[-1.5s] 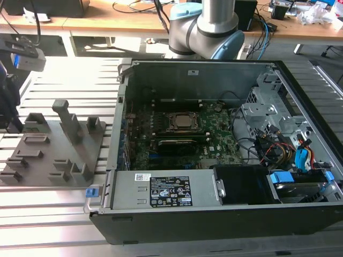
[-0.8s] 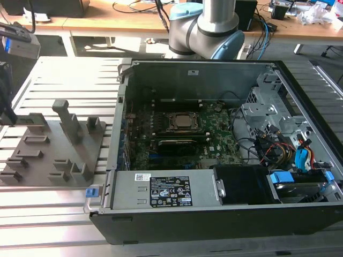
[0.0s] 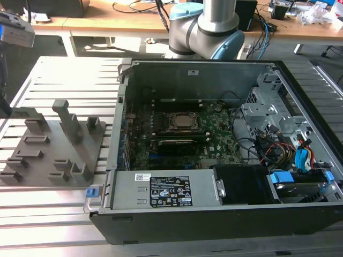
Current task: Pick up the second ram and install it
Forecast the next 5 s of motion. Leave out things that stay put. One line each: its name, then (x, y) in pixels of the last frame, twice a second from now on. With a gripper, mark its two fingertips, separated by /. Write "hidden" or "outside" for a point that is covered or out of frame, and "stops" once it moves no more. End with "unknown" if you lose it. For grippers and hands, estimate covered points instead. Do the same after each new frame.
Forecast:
green RAM stick: (3, 113) (2, 108) (1, 103) (0, 98) (0, 92) (0, 87) (0, 82) (0, 76) (0, 74) (0, 76) (6, 77)

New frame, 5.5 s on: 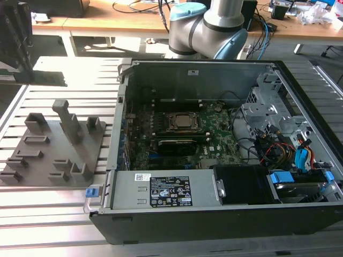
green RAM stick: (20, 77) (29, 77) (41, 77) (57, 77) (75, 77) (92, 77) (110, 77) (127, 77) (145, 77) (166, 77) (180, 77)
gripper: (12, 85)/(11, 87) (12, 85)/(11, 87) (31, 85)/(30, 87) (54, 85)/(53, 87) (68, 85)/(68, 87) (83, 85)/(82, 87) (102, 85)/(101, 87) (121, 85)/(121, 87) (140, 85)/(140, 87) (155, 85)/(155, 87) (170, 85)/(170, 87)

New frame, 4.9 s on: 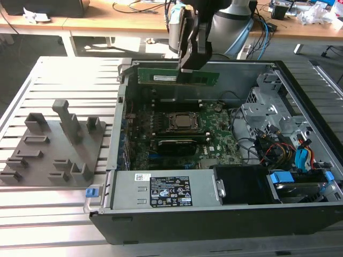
green RAM stick: (178, 77) (187, 77) (198, 76) (205, 74) (204, 75) (203, 80) (201, 85) (199, 90) (198, 95) (197, 99) (196, 103)
gripper: (167, 85)/(167, 87) (179, 85)/(180, 87) (189, 84)/(190, 86) (198, 80)/(198, 82) (197, 83)/(198, 84) (195, 86)/(195, 88) (194, 91)/(194, 92) (193, 97)/(193, 98) (192, 101)/(192, 102) (191, 106)/(191, 108) (190, 110)/(190, 112)

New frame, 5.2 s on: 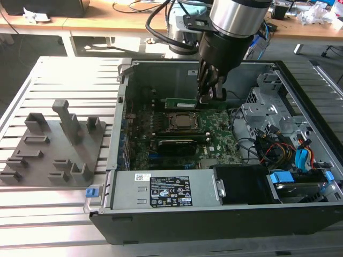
green RAM stick: (196, 105) (195, 107) (194, 110) (193, 113) (193, 114) (193, 115) (193, 115) (193, 117) (192, 119) (191, 123) (190, 126)
gripper: (190, 111)/(190, 112) (189, 114)/(189, 115) (189, 116)/(189, 117) (188, 118)/(189, 120) (188, 120)/(188, 122) (188, 121)/(188, 122) (188, 121)/(188, 122) (188, 121)/(188, 123) (187, 125)/(187, 126) (187, 129)/(187, 130) (186, 133)/(186, 134)

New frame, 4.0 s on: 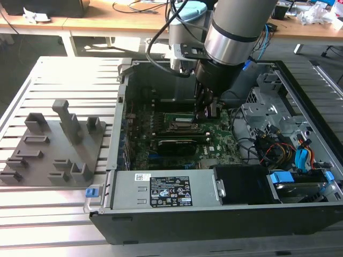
green RAM stick: (192, 119) (191, 123) (190, 126) (189, 130) (189, 134) (189, 133) (189, 130) (185, 129) (183, 129) stops
gripper: (187, 125)/(187, 126) (187, 129)/(187, 130) (186, 133)/(186, 134) (185, 136)/(186, 138) (185, 139)/(185, 141) (184, 138)/(184, 139) (185, 134)/(185, 135) (183, 133)/(184, 135) (179, 132)/(179, 134) stops

